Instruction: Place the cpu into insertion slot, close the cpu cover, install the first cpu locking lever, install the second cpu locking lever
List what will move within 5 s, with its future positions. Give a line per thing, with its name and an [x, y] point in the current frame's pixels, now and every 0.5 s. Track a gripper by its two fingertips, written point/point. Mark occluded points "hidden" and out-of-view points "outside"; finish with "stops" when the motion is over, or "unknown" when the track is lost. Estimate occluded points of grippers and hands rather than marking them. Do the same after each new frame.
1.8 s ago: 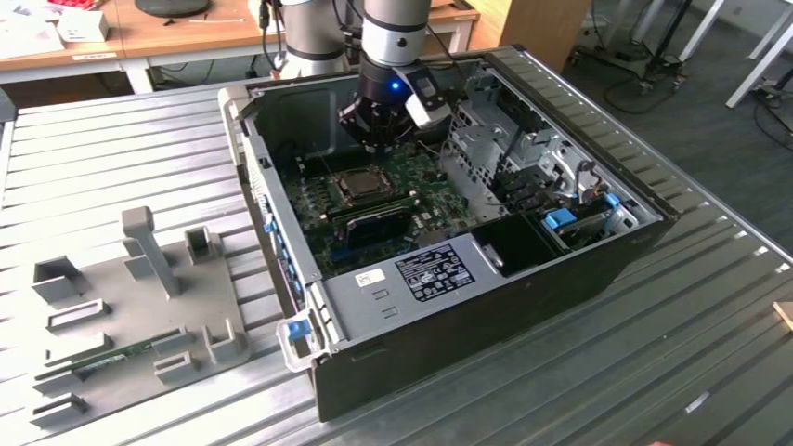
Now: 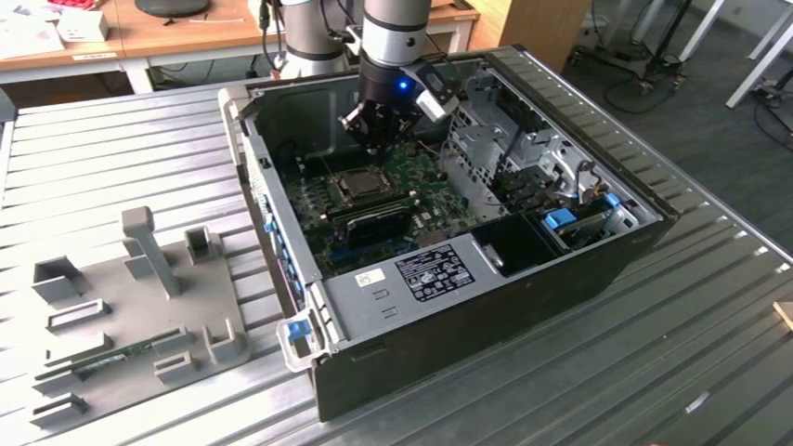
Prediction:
gripper: [378, 161]/[377, 161] [378, 161]/[377, 161] [378, 161]/[377, 161] [377, 161]/[377, 161] [377, 161]/[377, 161] [375, 162]/[375, 162] [370, 165]/[370, 165] [368, 168]/[368, 168] [366, 170]/[366, 170] [362, 172]/[362, 172] [360, 173]/[360, 173]

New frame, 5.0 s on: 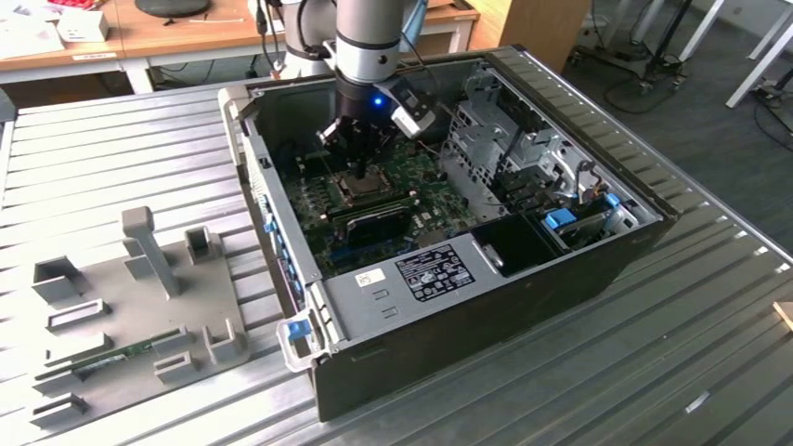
metal cpu locking lever: [328, 167] [328, 167] [328, 167] [328, 167] [328, 167] [330, 168] [335, 176] [338, 181] stops

